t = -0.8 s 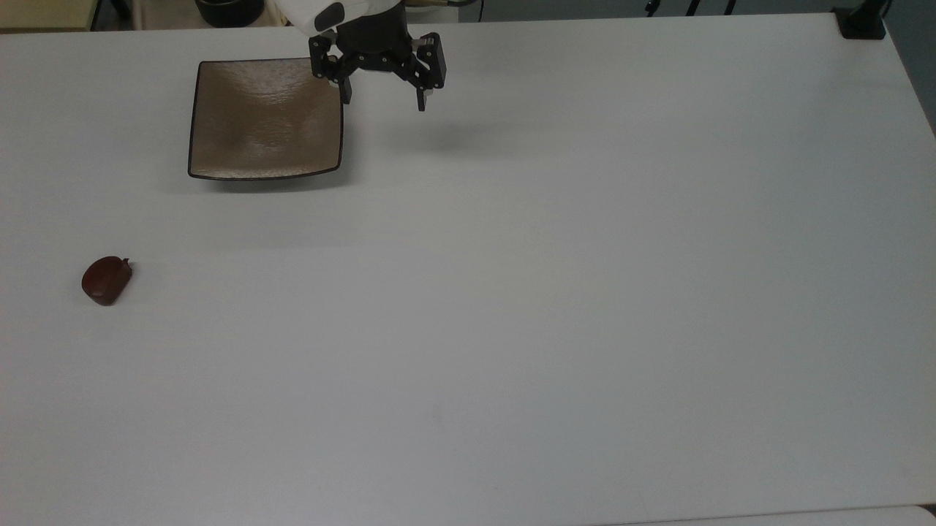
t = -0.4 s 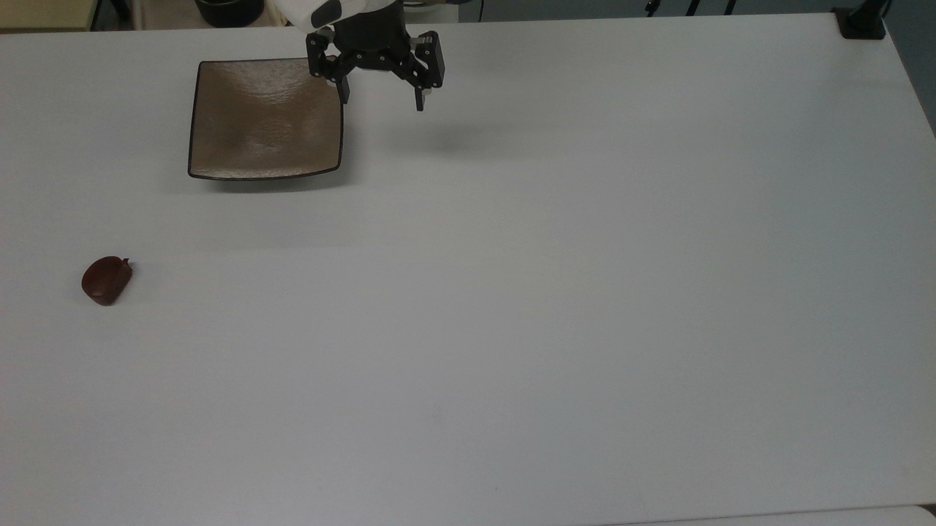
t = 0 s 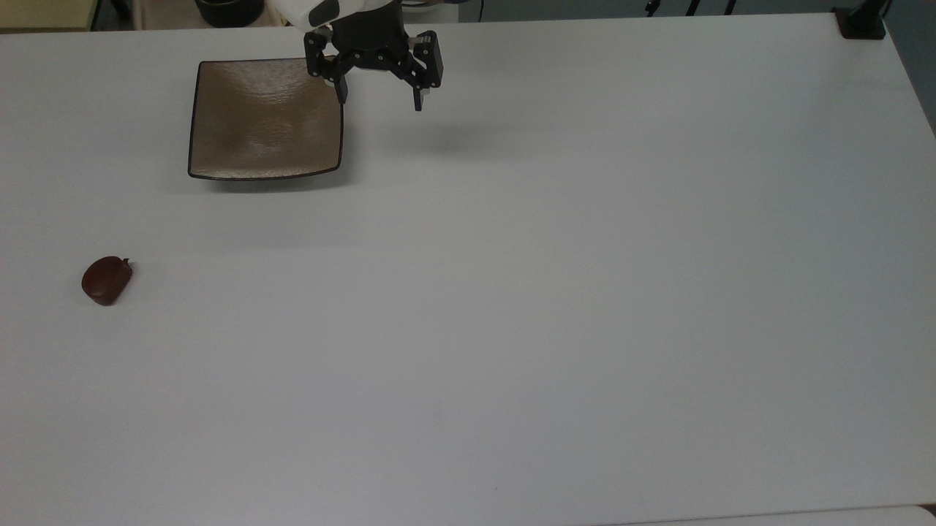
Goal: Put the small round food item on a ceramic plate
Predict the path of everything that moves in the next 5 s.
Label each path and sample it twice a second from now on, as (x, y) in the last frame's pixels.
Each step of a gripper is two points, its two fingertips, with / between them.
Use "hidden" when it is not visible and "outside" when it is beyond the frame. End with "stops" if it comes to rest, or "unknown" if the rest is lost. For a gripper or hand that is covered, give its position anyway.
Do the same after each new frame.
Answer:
small dark red fruit: (107, 281) (107, 281) (107, 281) (107, 281) (107, 281) (107, 281) (108, 282) (100, 285) (114, 240) (181, 168) (253, 134)
gripper: (345, 97)/(414, 104) (301, 98)/(371, 106) (194, 137)/(261, 155) (108, 194)/(168, 222) (75, 222)/(130, 254) (88, 261)/(139, 293) (92, 272)/(142, 302) (104, 289)/(124, 300) (94, 252)/(108, 260) (173, 168)/(189, 173) (263, 126)/(277, 128)

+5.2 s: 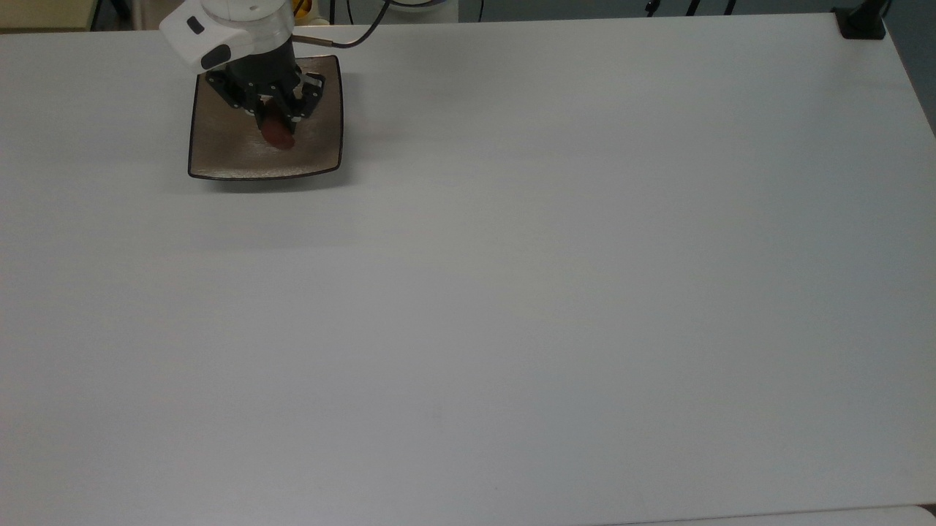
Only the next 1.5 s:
small dark red fruit: (278, 129) (246, 118) stops
gripper: (263, 124)/(288, 128) (241, 114)/(308, 123) (316, 65)/(386, 66) (378, 66)/(449, 67)

